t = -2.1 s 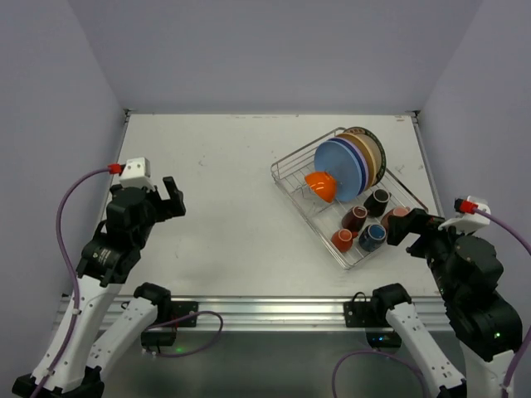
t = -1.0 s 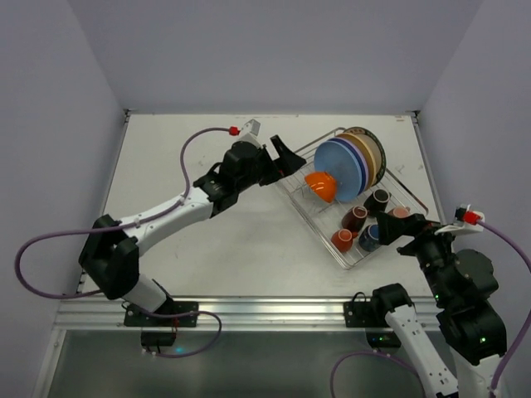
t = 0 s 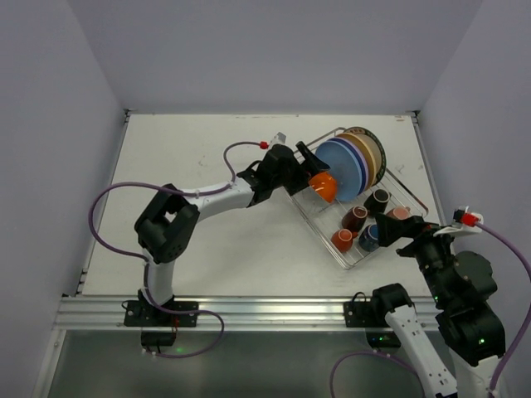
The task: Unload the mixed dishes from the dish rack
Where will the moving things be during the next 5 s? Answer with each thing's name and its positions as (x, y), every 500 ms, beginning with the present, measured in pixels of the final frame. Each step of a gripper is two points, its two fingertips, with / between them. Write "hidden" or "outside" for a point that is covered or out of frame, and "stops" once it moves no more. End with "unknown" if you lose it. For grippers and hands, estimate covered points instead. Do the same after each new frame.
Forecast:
orange bowl with white inside: (321, 187) (321, 187) (321, 187) (321, 187) (322, 187) (323, 186) (324, 186) (325, 185) (327, 179) (329, 172) (328, 172)
robot's left gripper: (310, 183)/(329, 168) (313, 184)/(330, 167) (320, 188)/(334, 169) (323, 186)/(330, 172) (323, 186)/(329, 176) (323, 185)/(329, 176) (324, 185)/(330, 176) (324, 183)/(330, 175) (326, 180)/(331, 172) (329, 169)/(331, 165) (329, 170)/(329, 170)
robot's right gripper: (379, 213)/(407, 217) (378, 213)/(406, 217) (378, 213)/(407, 217) (377, 213)/(406, 217) (374, 215)/(403, 217) (374, 215)/(402, 217) (373, 215)/(402, 217) (372, 216)/(401, 217) (370, 217)/(399, 217) stops

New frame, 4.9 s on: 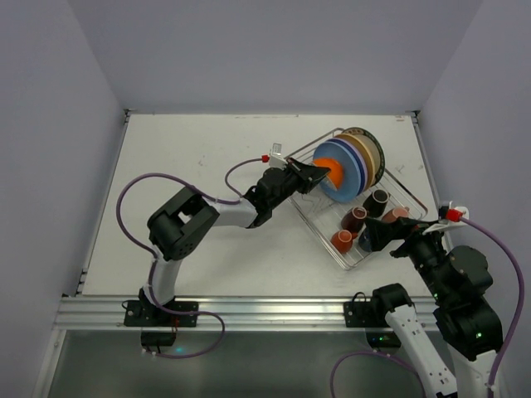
orange bowl with white inside: (328, 173) (326, 162) (297, 142) (220, 134) (173, 160) stops
robot's left gripper: (329, 170)/(329, 170) (330, 159)/(330, 159) (311, 143)/(311, 143) (207, 130)/(207, 130) (182, 159)/(182, 159) (173, 159)/(193, 157) (179, 148)/(209, 143) (157, 180)/(189, 176) (158, 192)/(189, 189) (163, 191)/(194, 188) (164, 191)/(194, 188)
robot's right gripper: (368, 217)/(396, 216) (368, 218)/(396, 216) (366, 217)/(394, 215) (359, 216)/(384, 213) (355, 216)/(381, 213) (355, 216)/(380, 214) (337, 184)/(365, 187) (344, 162)/(359, 160) (341, 157)/(353, 153) (343, 157)/(351, 154) (348, 153)/(350, 151)

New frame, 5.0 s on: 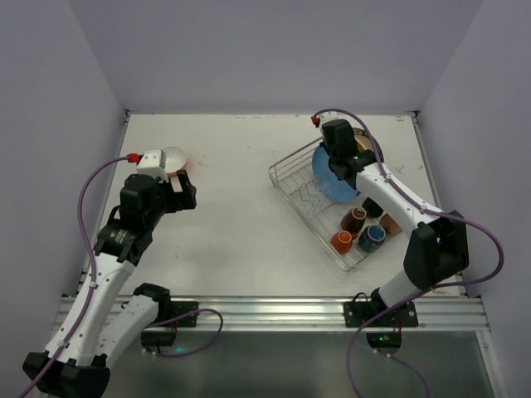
blue plate: (336, 172) (334, 168) (330, 157) (322, 149) (291, 161) (282, 175) (264, 174) (237, 189) (225, 190) stops
robot's left gripper: (164, 191)/(194, 188) (164, 191)/(194, 188) (162, 190)/(193, 188) (161, 190)/(191, 187) (220, 172)/(244, 173) (243, 174)/(254, 175) (232, 172)/(232, 172) (209, 200)/(209, 200) (202, 199)/(203, 198) (186, 197)/(206, 182) (157, 171)/(185, 164)
robot's right gripper: (348, 153)/(351, 151) (346, 150)/(349, 148) (351, 141)/(353, 140) (355, 138)/(356, 138) (324, 159)/(325, 159) (314, 175)/(315, 175) (305, 178)/(332, 179) (325, 184)/(354, 185) (328, 191)/(357, 191) (331, 187)/(362, 187) (356, 155)/(367, 154)

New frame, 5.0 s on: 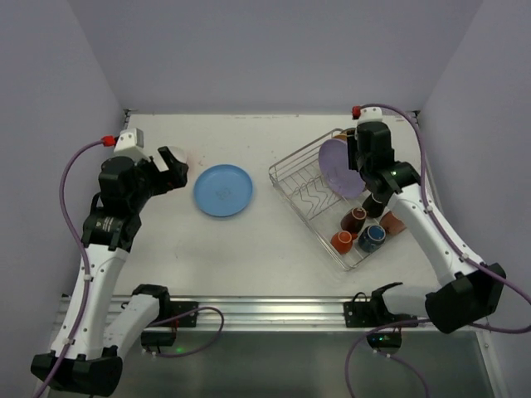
purple plate: (343, 168) (343, 168) (343, 168) (343, 157) (335, 150) (307, 156) (293, 166) (280, 168) (235, 172) (217, 181) (224, 185)
robot's left gripper: (157, 173)/(186, 166) (164, 198)/(194, 194) (166, 196)/(195, 193) (167, 196)/(196, 192) (164, 194)/(193, 191) (216, 158)/(242, 160) (241, 158)/(265, 161) (251, 159)/(251, 159) (210, 170)/(210, 170) (187, 189)/(187, 189) (195, 190)/(195, 190)
robot's right gripper: (356, 154)/(367, 153) (355, 156)/(361, 154) (358, 151)/(360, 150) (360, 146)/(361, 145) (365, 139)/(366, 138) (341, 147)/(342, 147) (326, 168)/(327, 168) (320, 168)/(321, 168) (314, 171)/(340, 173) (328, 193)/(354, 197) (339, 190)/(366, 193)

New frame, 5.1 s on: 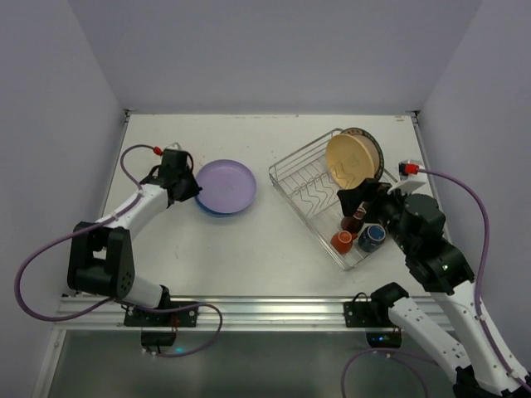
yellow plate: (350, 164) (350, 164) (350, 164) (350, 164) (350, 164) (350, 164) (350, 164) (350, 162) (348, 146) (301, 165) (282, 181)
robot's left gripper: (197, 192)/(197, 192) (195, 187)/(195, 187) (194, 189)/(194, 189) (187, 191)/(202, 184) (173, 164)/(201, 156) (172, 191)/(201, 188) (172, 190)/(201, 188) (172, 190)/(201, 188) (170, 189)/(200, 187) (206, 173)/(233, 174) (239, 175)/(253, 176)
robot's right gripper: (340, 192)/(367, 194) (347, 195)/(376, 197) (347, 195)/(375, 197) (346, 190)/(375, 191) (345, 165)/(377, 165) (357, 153)/(368, 148) (361, 144)/(365, 142) (365, 144)/(366, 143) (372, 129)/(373, 129) (333, 151)/(334, 151) (311, 182)/(312, 182)

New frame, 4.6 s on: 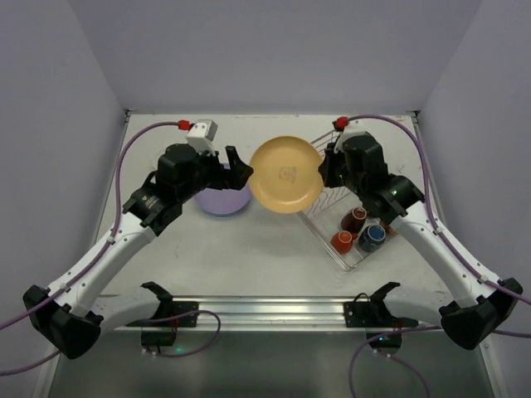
yellow plate: (286, 174) (280, 184) (244, 176) (217, 173) (221, 184) stops
robot's left gripper: (224, 166)/(251, 169) (247, 177)/(247, 177) (210, 167)/(210, 167) (189, 185)/(189, 185) (190, 184)/(198, 179) (175, 176)/(199, 163) (173, 193)/(202, 189) (181, 203)/(209, 202) stops
robot's right gripper: (321, 168)/(321, 168) (312, 183)/(312, 183) (299, 183)/(326, 182) (313, 191)/(341, 190) (316, 192)/(344, 191) (343, 173)/(374, 175) (356, 154)/(385, 141) (360, 149)/(378, 138) (370, 142)/(379, 136) (370, 145)/(371, 144) (374, 141)/(375, 141)

